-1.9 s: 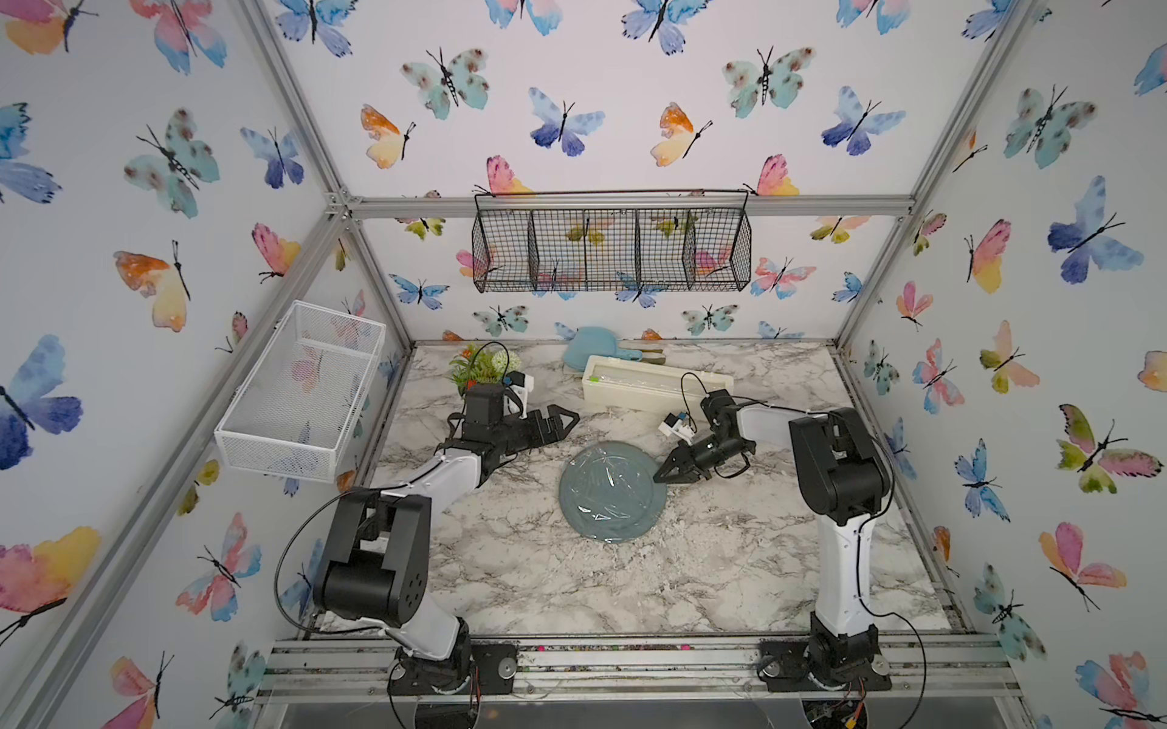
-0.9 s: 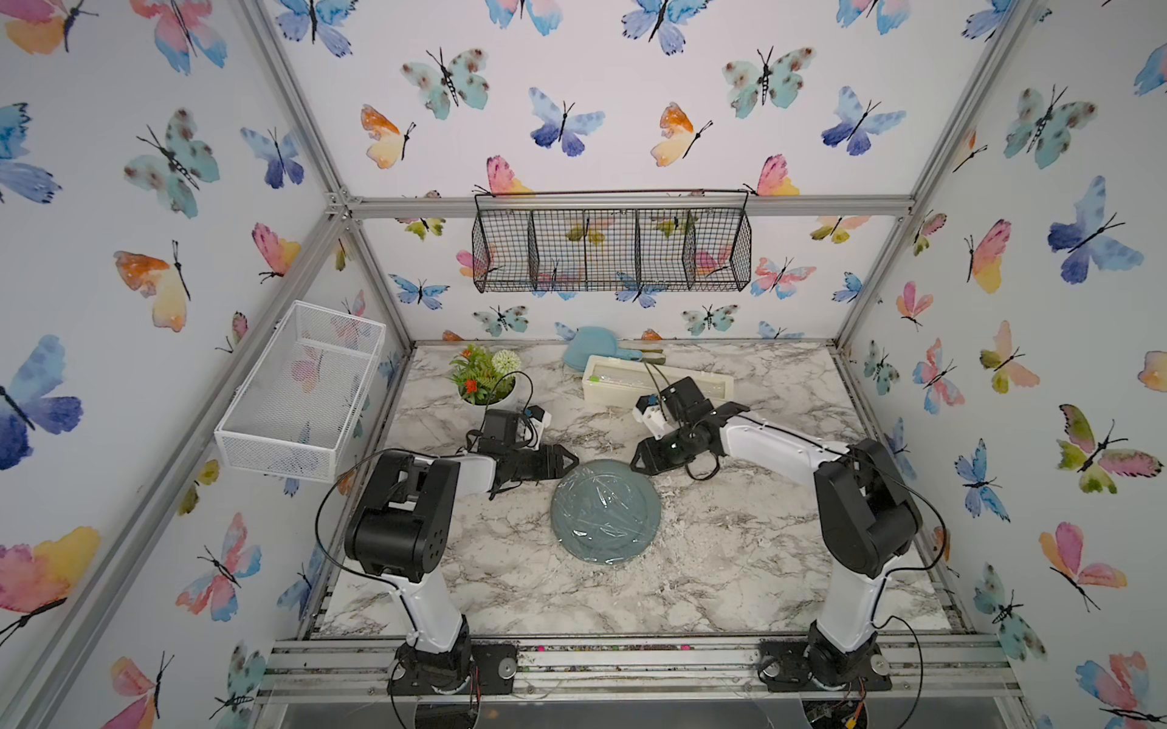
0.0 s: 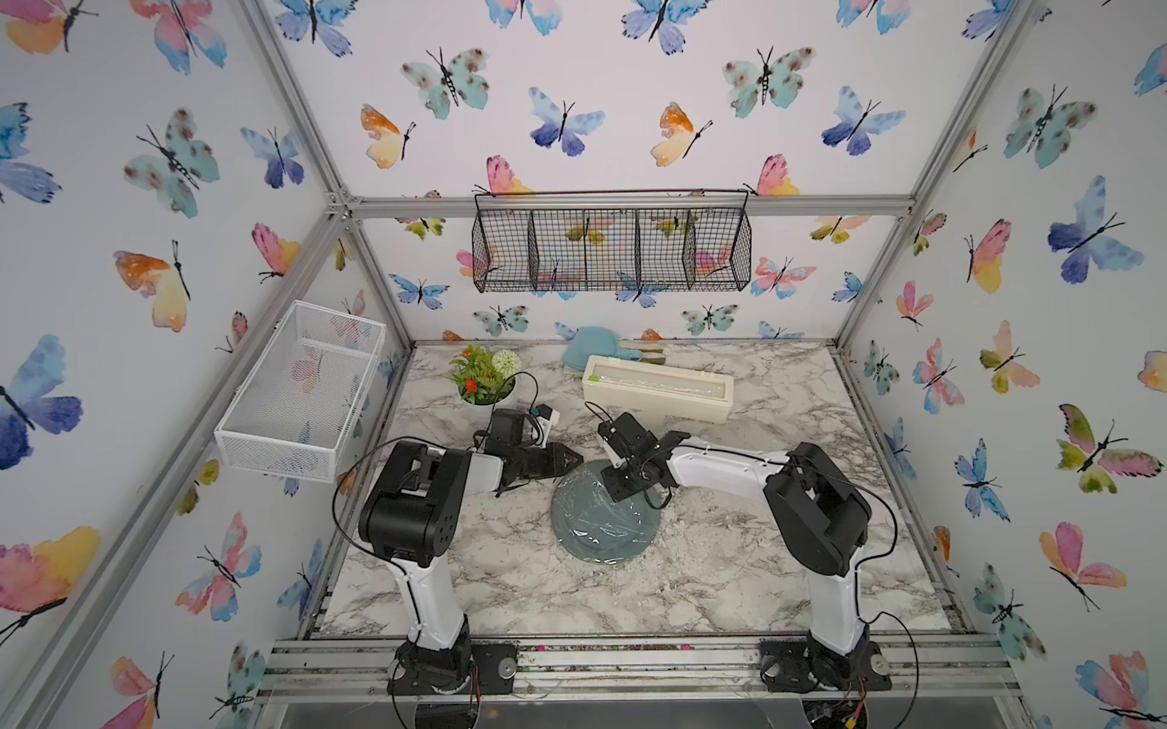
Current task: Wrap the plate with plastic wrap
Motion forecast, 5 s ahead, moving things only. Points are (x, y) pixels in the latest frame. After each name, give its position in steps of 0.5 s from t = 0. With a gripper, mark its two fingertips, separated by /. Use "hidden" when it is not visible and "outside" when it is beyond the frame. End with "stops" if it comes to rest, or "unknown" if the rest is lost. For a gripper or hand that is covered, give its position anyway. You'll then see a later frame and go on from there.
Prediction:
robot's left gripper: (577, 460)/(583, 459) (577, 460)/(583, 459) (584, 451)/(590, 451) (587, 443)/(591, 442) (587, 451)/(588, 451) (574, 446)/(575, 446) (556, 444)/(575, 442) (572, 442)/(591, 437) (589, 455)/(602, 452) (591, 453)/(592, 453) (589, 450)/(591, 450)
robot's right gripper: (606, 485)/(620, 479) (617, 486)/(621, 484) (631, 477)/(631, 477) (655, 472)/(655, 472) (665, 481)/(666, 481) (658, 483)/(659, 483) (665, 490)/(666, 490) (663, 491)/(664, 491) (662, 490)/(663, 490) (663, 490)/(663, 490) (671, 477)/(672, 477)

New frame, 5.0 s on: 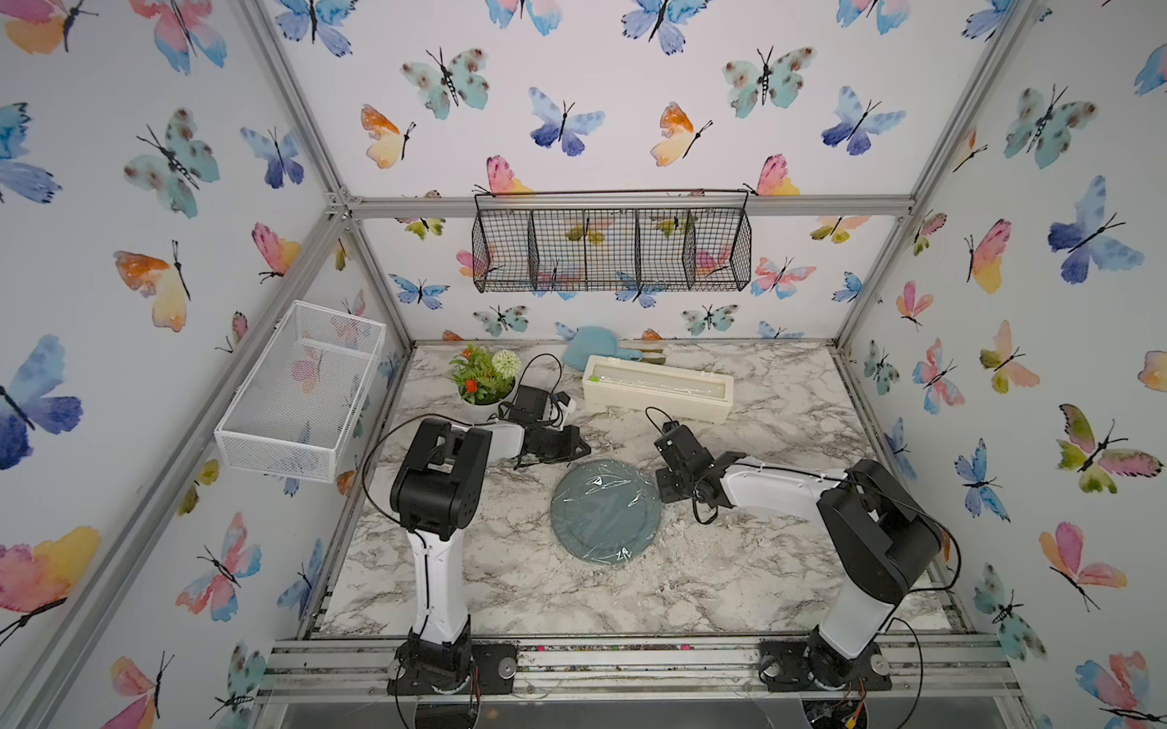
blue-grey round plate: (605, 510) (605, 510) (605, 510) (605, 510) (605, 510) (604, 511) (600, 513) (609, 498) (613, 485) stops
clear plastic wrap sheet: (607, 512) (607, 512) (607, 512) (607, 512) (607, 512) (606, 513) (601, 515) (609, 499) (613, 487) stops
robot's left gripper: (589, 450)/(591, 450) (589, 449)/(591, 449) (590, 449)/(592, 449) (577, 439)/(601, 435) (538, 479)/(562, 471) (555, 507)/(567, 500) (564, 506)/(568, 503) (574, 488)/(575, 487) (579, 476)/(580, 474) (582, 471)/(582, 470) (574, 462)/(585, 453)
robot's right gripper: (671, 477)/(672, 477) (668, 479)/(669, 479) (669, 465)/(694, 460) (643, 476)/(664, 472) (639, 497)/(659, 492) (632, 501)/(649, 498) (630, 498)/(639, 500) (640, 475)/(653, 478) (643, 445)/(658, 447) (634, 463)/(639, 466) (634, 463)/(635, 464)

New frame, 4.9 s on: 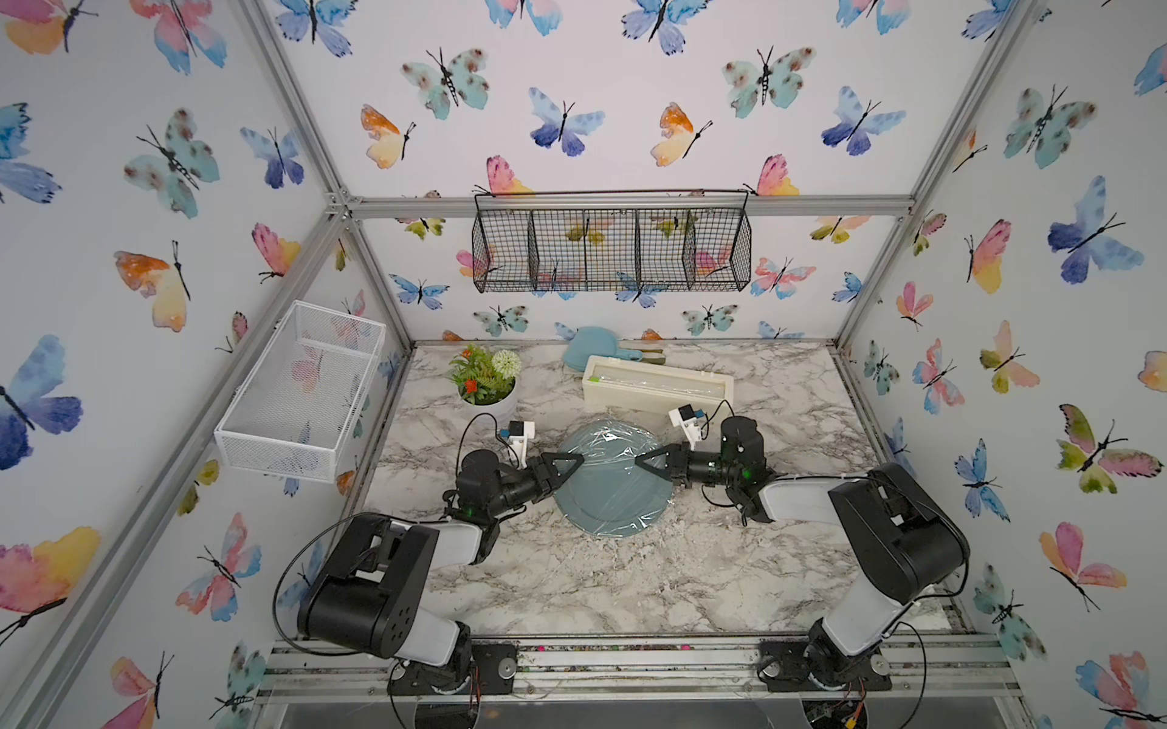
robot's left gripper: (577, 463)/(583, 457) (568, 416)/(589, 414) (597, 432)/(613, 429) (609, 439)/(616, 437) (570, 411)/(595, 407) (601, 427)/(622, 427) (614, 434)/(622, 433) (616, 435)/(617, 435) (604, 434)/(617, 430) (551, 424)/(582, 418) (527, 434)/(564, 427)
robot's right gripper: (634, 461)/(635, 463) (653, 469)/(655, 470) (652, 467)/(653, 468) (651, 464)/(652, 465) (651, 467)/(653, 467) (651, 467)/(652, 468) (650, 466)/(651, 467) (650, 465)/(651, 466) (649, 464)/(650, 465) (644, 467)/(646, 468) (649, 457)/(669, 462)

